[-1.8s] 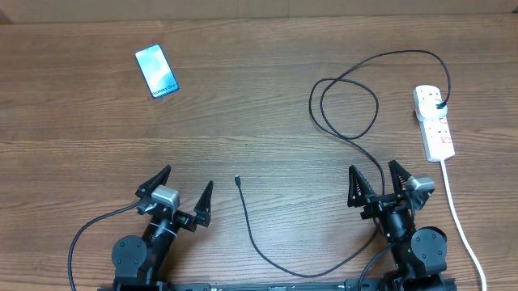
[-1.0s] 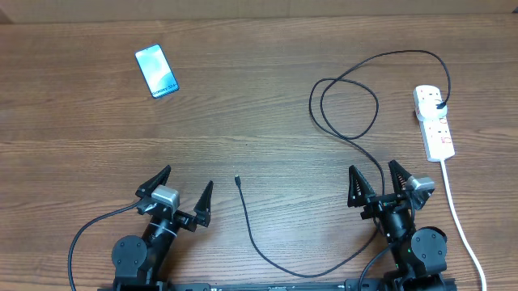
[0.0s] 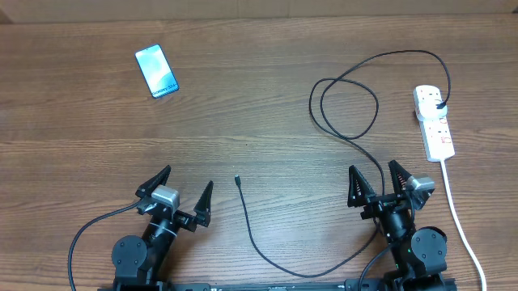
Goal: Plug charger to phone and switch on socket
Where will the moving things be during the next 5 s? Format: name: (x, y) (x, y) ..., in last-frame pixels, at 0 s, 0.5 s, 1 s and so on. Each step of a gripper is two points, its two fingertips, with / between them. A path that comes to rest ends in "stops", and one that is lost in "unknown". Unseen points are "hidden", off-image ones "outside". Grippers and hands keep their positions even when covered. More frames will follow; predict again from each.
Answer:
robot's left gripper: (170, 168)/(210, 182) (170, 168)/(210, 182) (167, 165)/(206, 177) (153, 139)/(196, 142) (143, 118)/(187, 116) (148, 118)/(190, 114) (137, 103)/(177, 94) (123, 66)/(157, 51) (137, 70)/(168, 55) (140, 73)/(171, 60) (144, 72)/(167, 63)

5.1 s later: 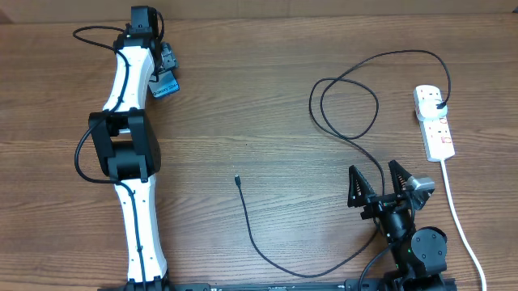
blue-screen smartphone: (157, 71) (160, 80) (192, 90) (228, 101) (236, 110) stops
robot's left gripper: (145, 73)/(167, 64) (146, 80)/(169, 72) (183, 89)/(206, 84) (223, 97)/(247, 97) (217, 108)/(251, 108) (217, 117)/(252, 118) (221, 119)/(257, 125) (214, 102)/(249, 108) (217, 106)/(252, 106) (217, 113)/(251, 111) (220, 112)/(248, 113)

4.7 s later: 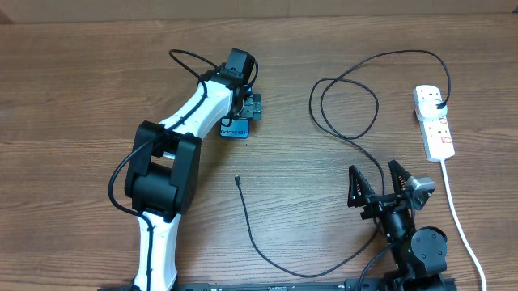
blue-screen smartphone: (236, 112) (236, 113) (235, 114) (233, 112) (245, 123) (246, 132) (244, 144) (243, 155) (240, 159) (236, 152) (236, 141)
robot's left gripper: (217, 112)/(250, 112) (222, 113)/(247, 114) (221, 115)/(246, 117) (219, 109)/(246, 111) (234, 122)/(261, 119) (236, 139)/(263, 129) (228, 181)/(253, 167) (240, 179)/(264, 163) (236, 176)/(259, 158) (228, 176)/(252, 160) (229, 141)/(256, 129)
robot's right gripper: (354, 168)/(390, 163) (354, 168)/(390, 163) (354, 168)/(390, 163) (354, 168)/(390, 163) (354, 168)/(390, 163) (354, 168)/(390, 163) (354, 168)/(390, 163) (354, 168)/(390, 163) (354, 168)/(390, 163) (354, 168)/(390, 163) (346, 172)/(370, 167)

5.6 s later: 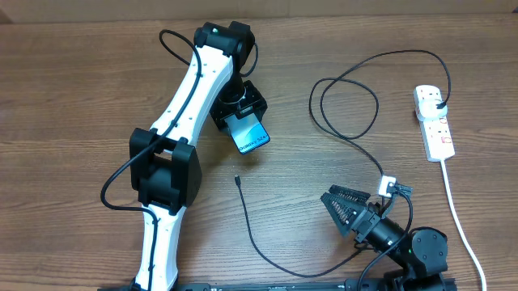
blue-screen smartphone: (244, 129) (245, 127) (248, 126) (252, 123) (253, 122) (253, 122) (253, 121) (253, 120) (258, 115) (264, 107) (263, 104)
robot's left gripper: (232, 133)/(258, 120) (234, 132)/(258, 118) (236, 130)/(259, 114) (242, 128)/(263, 110) (245, 129)/(266, 110) (244, 128)/(265, 110) (242, 127)/(263, 109) (241, 126)/(262, 108) (236, 130)/(266, 105) (200, 119)/(237, 94) (186, 147)/(224, 128)
robot's right gripper: (324, 197)/(332, 188) (304, 195)/(316, 188) (267, 139)/(289, 144) (254, 130)/(275, 137) (259, 125)/(267, 129) (259, 124)/(264, 128) (258, 127)/(260, 130) (258, 130)/(259, 131) (262, 128)/(262, 128) (274, 120)/(274, 120) (272, 118)/(272, 118)

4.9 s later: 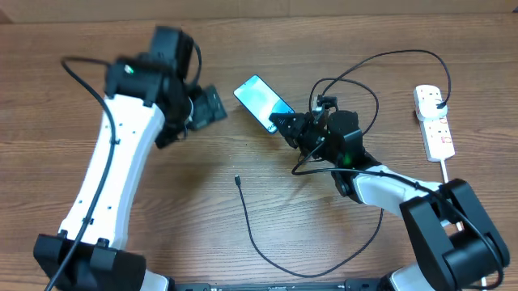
blue-screen smartphone: (264, 103) (261, 105) (263, 104) (266, 100) (268, 95) (260, 96) (258, 97) (255, 97) (252, 98) (231, 101) (208, 102)
robot's left gripper: (178, 138)/(218, 118) (211, 129)/(238, 115) (245, 114)/(254, 98) (260, 108)/(265, 87) (260, 94)/(262, 77) (258, 87)/(257, 68) (256, 84)/(253, 65) (255, 81)/(254, 73) (254, 80)/(254, 79) (230, 91)/(230, 90) (210, 98)/(210, 98)
robot's right gripper: (273, 118)/(273, 118) (271, 120)/(271, 120) (273, 117)/(273, 117) (275, 116)/(275, 116) (275, 112)/(275, 112) (266, 110)/(266, 110) (264, 112)/(264, 112) (262, 110)/(262, 111) (259, 109)/(260, 117) (284, 101)/(293, 112) (253, 147)/(282, 139)

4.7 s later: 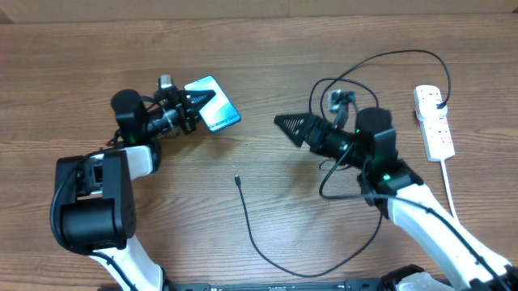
blue-screen smartphone: (212, 103) (206, 100) (205, 95) (206, 97) stops
robot's left gripper: (215, 95)/(214, 94) (209, 89)/(209, 89) (209, 85)/(209, 85) (210, 87)/(210, 86) (210, 87)/(210, 87) (210, 87)/(210, 87) (210, 87)/(210, 87) (210, 87)/(210, 87) (210, 88)/(210, 87) (209, 88)/(209, 88) (209, 92)/(209, 92)
robot's right gripper: (277, 121)/(295, 128) (237, 164)/(270, 149) (224, 184)/(256, 162) (222, 191)/(251, 173) (226, 188)/(244, 180) (228, 188)/(246, 181) (233, 183)/(241, 179) (235, 184)/(242, 181) (238, 183)/(239, 182) (235, 172)/(235, 172) (219, 157)/(219, 157)

